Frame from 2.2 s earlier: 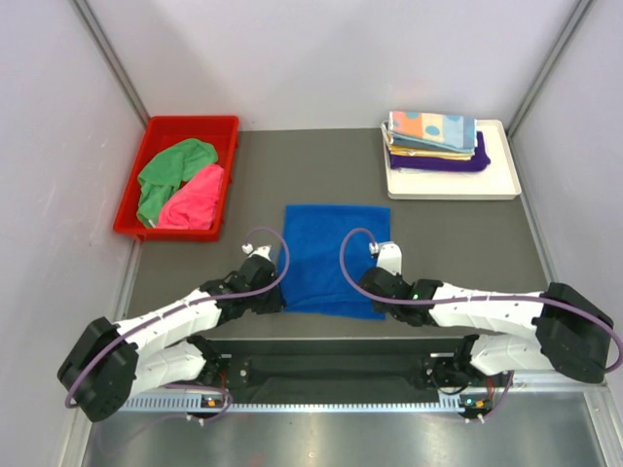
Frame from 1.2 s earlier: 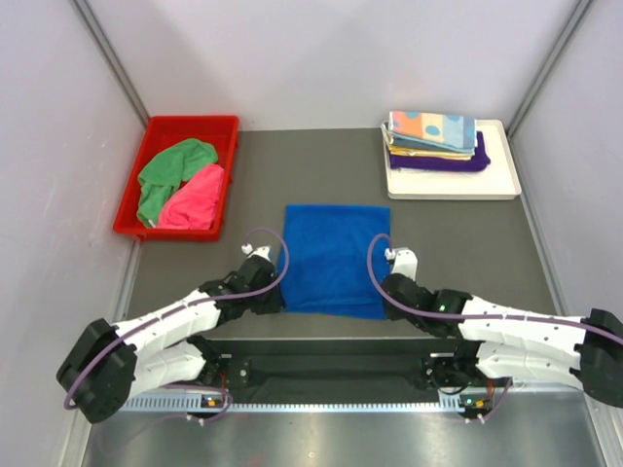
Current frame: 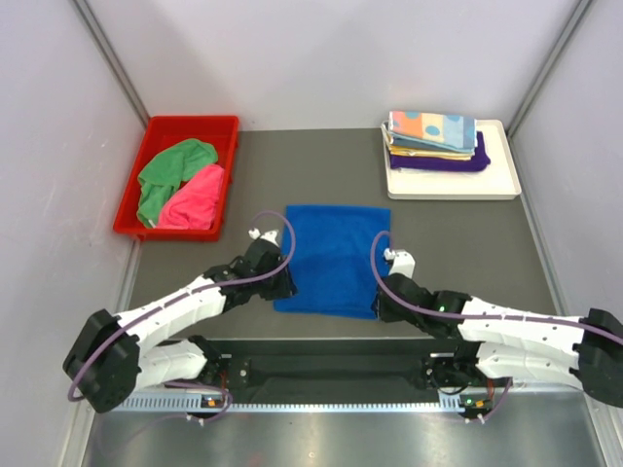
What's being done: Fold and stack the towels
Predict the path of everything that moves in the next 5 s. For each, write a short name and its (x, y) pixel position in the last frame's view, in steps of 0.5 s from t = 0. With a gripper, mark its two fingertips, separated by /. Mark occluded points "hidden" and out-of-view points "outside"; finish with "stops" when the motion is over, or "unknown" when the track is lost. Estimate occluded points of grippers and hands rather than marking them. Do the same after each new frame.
blue towel: (334, 261) (334, 261) (334, 261) (334, 261) (334, 261) (334, 261) (334, 261) (334, 261) (334, 260) (335, 254) (336, 241)
robot's left gripper: (290, 292)/(296, 291) (285, 305)/(291, 302) (282, 247)/(296, 243) (275, 211)/(289, 210) (279, 214)/(292, 213) (282, 211)/(295, 210) (284, 209)/(294, 208) (290, 207)/(295, 206) (292, 207)/(292, 207) (280, 201)/(280, 201) (275, 191)/(275, 191)
robot's right gripper: (373, 306)/(377, 305) (377, 314)/(382, 314) (393, 249)/(403, 251) (389, 213)/(399, 215) (384, 211)/(393, 212) (387, 212)/(396, 213) (387, 211)/(390, 211) (388, 210)/(388, 210) (388, 210)/(388, 210) (389, 194)/(389, 194) (394, 181)/(394, 181)

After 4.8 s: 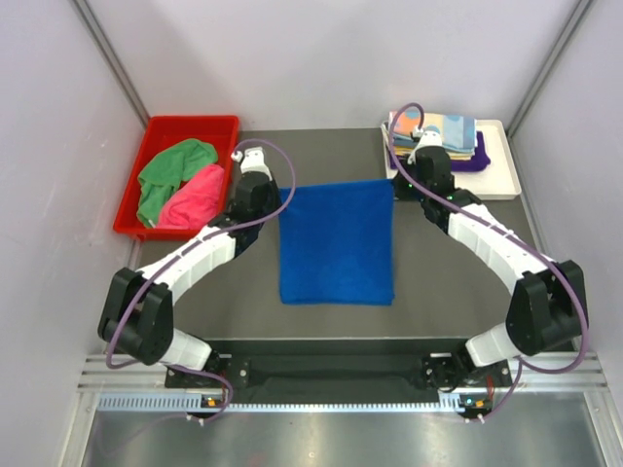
blue towel: (337, 243) (336, 238) (335, 234) (336, 241) (336, 249) (336, 254) stops
robot's left gripper: (277, 192)/(277, 192) (276, 181)/(276, 181) (279, 181)/(279, 181) (282, 185)/(282, 185) (282, 209)/(282, 209) (282, 234)/(282, 234) (281, 249)/(281, 249) (280, 258)/(280, 258) (281, 268)/(281, 268) (273, 260)/(279, 260) (290, 271)/(290, 271)
robot's right gripper: (393, 182)/(393, 182) (391, 183)/(391, 183) (388, 174)/(388, 174) (390, 185)/(390, 185) (395, 212)/(395, 212) (391, 237)/(391, 237) (393, 249)/(393, 249) (392, 259)/(392, 259) (392, 267)/(393, 267) (390, 262)/(399, 263) (380, 275)/(388, 276)

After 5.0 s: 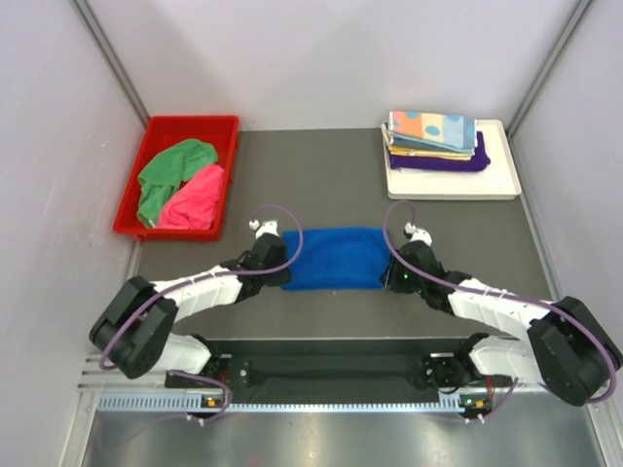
blue towel: (336, 258) (336, 258) (336, 258) (336, 258) (336, 258) (336, 258) (336, 258) (341, 257) (350, 236) (353, 191) (369, 140)
robot's left gripper: (289, 274)/(289, 274) (288, 260)/(290, 260) (294, 244)/(295, 244) (289, 238)/(291, 237) (307, 227)/(312, 227) (336, 263)/(340, 263) (339, 270)/(342, 270) (331, 243)/(334, 243) (308, 237)/(311, 237) (293, 234)/(297, 234) (290, 231)/(294, 231)
robot's right gripper: (381, 278)/(389, 279) (386, 275)/(394, 277) (375, 265)/(383, 266) (378, 270)/(387, 272) (389, 247)/(406, 250) (376, 256)/(393, 257) (365, 254)/(375, 254) (377, 250)/(377, 250) (377, 205)/(377, 205) (369, 159)/(369, 159) (383, 112)/(383, 112)

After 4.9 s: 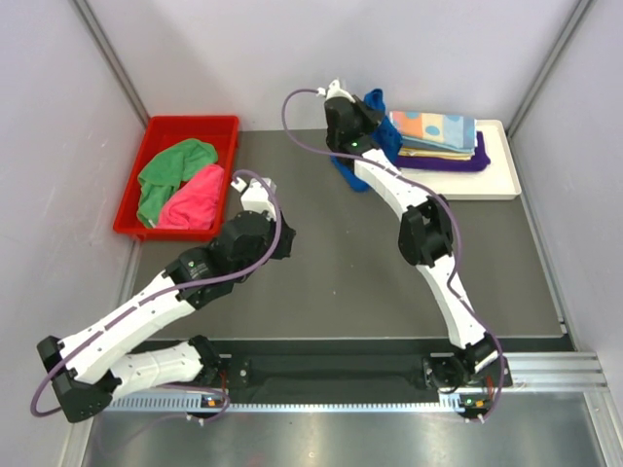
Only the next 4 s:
blue towel: (367, 142) (382, 128) (398, 112) (414, 105) (420, 120) (425, 131) stops
robot's left gripper: (290, 231)/(294, 231) (294, 231)/(298, 231) (298, 231)/(301, 231) (303, 233)/(306, 234) (310, 238)/(313, 238) (314, 239)/(318, 240) (314, 239)/(320, 240) (311, 231)/(319, 232) (285, 231)/(295, 232)
robot's right gripper: (381, 114)/(381, 114) (398, 101)/(398, 101) (414, 78)/(414, 78) (433, 74)/(433, 74) (449, 105)/(449, 105) (461, 125)/(482, 125) (472, 101)/(505, 106) (450, 116)/(484, 126) (393, 196)/(426, 200)

